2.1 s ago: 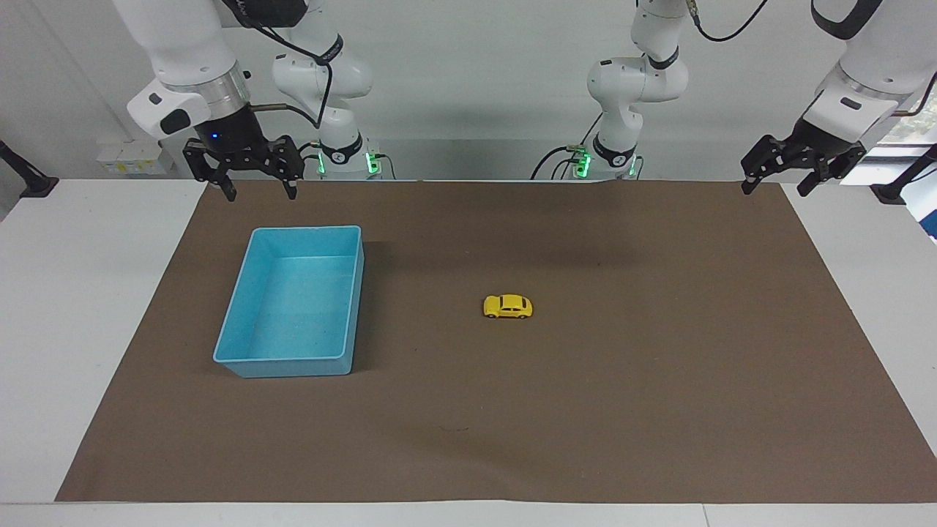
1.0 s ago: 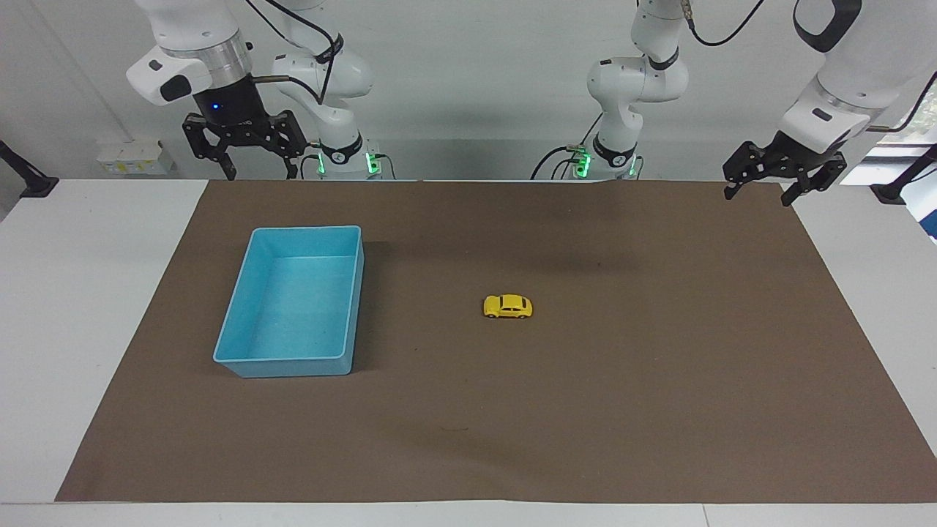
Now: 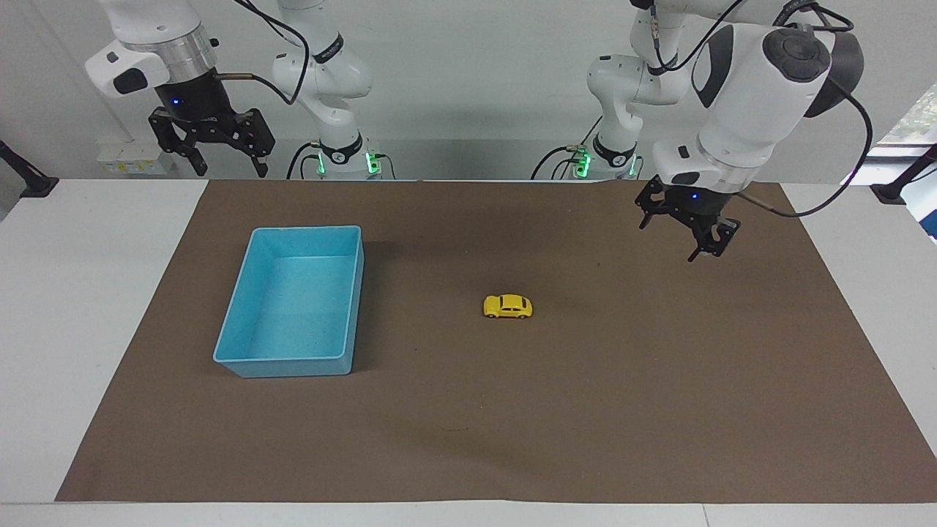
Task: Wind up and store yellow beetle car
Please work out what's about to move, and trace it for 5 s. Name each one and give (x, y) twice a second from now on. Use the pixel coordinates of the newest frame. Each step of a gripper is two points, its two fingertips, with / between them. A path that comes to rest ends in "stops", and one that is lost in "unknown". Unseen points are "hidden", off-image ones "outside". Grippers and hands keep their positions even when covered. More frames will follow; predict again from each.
yellow beetle toy car: (507, 306) (507, 306) (507, 306) (507, 306) (507, 306) (509, 302) (508, 296) (512, 291) (526, 293) (547, 295) (567, 297)
robot's left gripper: (646, 227)/(691, 257) (602, 265)/(630, 302) (540, 287)/(556, 322) (506, 285)/(514, 319) (497, 281)/(504, 314) (504, 292)/(506, 308) (503, 286)/(505, 301) (507, 283)/(509, 298) (520, 284)/(522, 299) (543, 286)/(545, 301) (564, 288)/(566, 303)

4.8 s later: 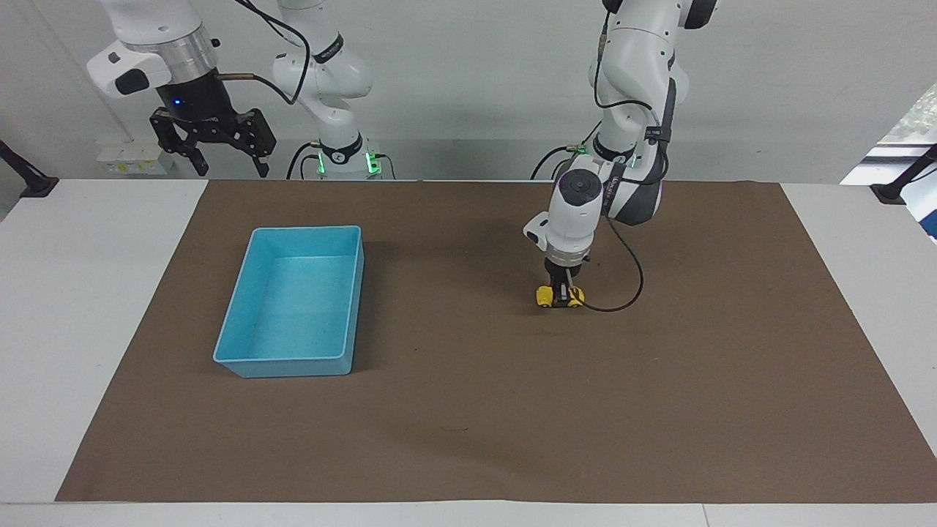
yellow beetle toy car: (559, 296) (577, 299) (576, 299) (531, 300) (488, 300) (470, 300) stops
robot's left gripper: (554, 287)/(556, 302) (572, 289)/(574, 304) (577, 284)/(580, 304) (592, 252)/(600, 287) (632, 241)/(661, 274) (661, 243)/(708, 261) (699, 234)/(751, 234) (707, 208)/(757, 208) stops
robot's right gripper: (205, 172)/(262, 173) (205, 172)/(262, 173) (205, 172)/(262, 173) (205, 172)/(262, 173) (205, 172)/(262, 173) (205, 172)/(262, 173) (206, 171)/(263, 173) (225, 173)/(282, 168) (271, 184)/(317, 157) (317, 197)/(346, 162) (381, 237)/(394, 200)

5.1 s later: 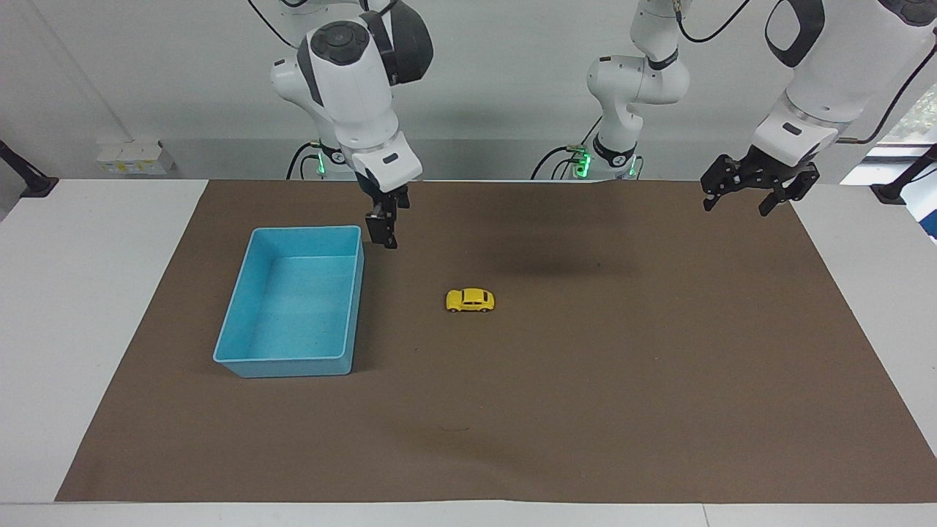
yellow beetle toy car: (470, 300) (470, 300) (470, 300) (470, 300) (470, 300) (470, 300) (460, 295) (401, 272) (334, 264) (304, 271) (301, 283)
robot's right gripper: (389, 244)/(401, 207) (422, 272)/(429, 235) (450, 298)/(454, 264) (467, 311)/(470, 278) (467, 310)/(469, 283) (469, 304)/(470, 291) (466, 299)/(467, 286) (410, 271)/(415, 256) (316, 268)/(322, 252) (302, 275)/(307, 260) (297, 288)/(301, 274)

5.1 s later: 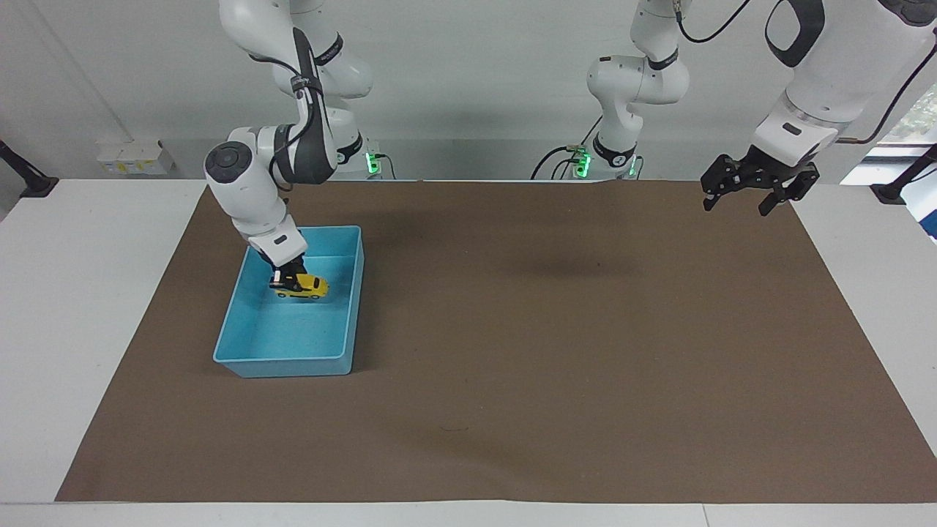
robot's right gripper: (298, 290)/(301, 276) (302, 298)/(305, 285) (298, 305)/(306, 275) (283, 295)/(301, 260) (267, 269)/(301, 236) (244, 231)/(293, 207) (267, 220)/(320, 208) (283, 212)/(335, 207) (241, 198)/(294, 197) (226, 178)/(280, 180) (229, 176)/(284, 178)

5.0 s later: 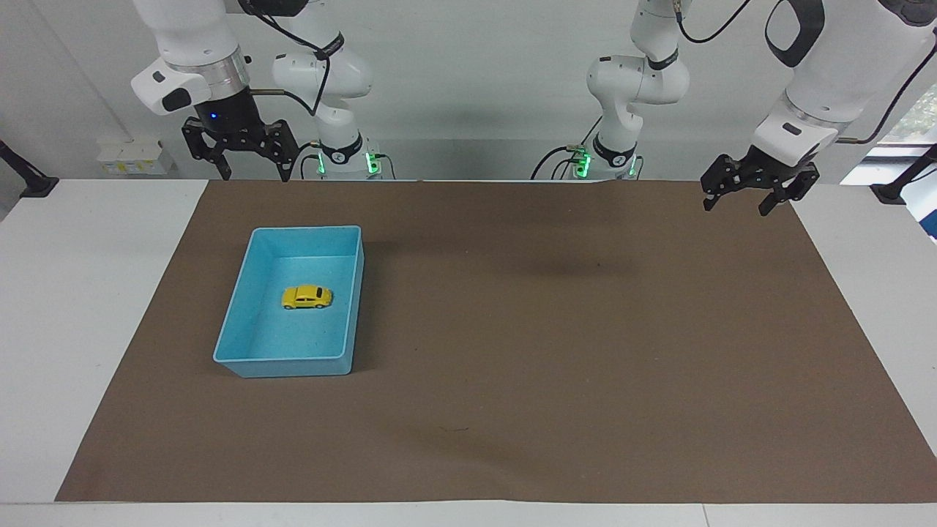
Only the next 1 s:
robot's right gripper: (229, 176)/(284, 178) (226, 172)/(281, 174) (212, 163)/(268, 166)

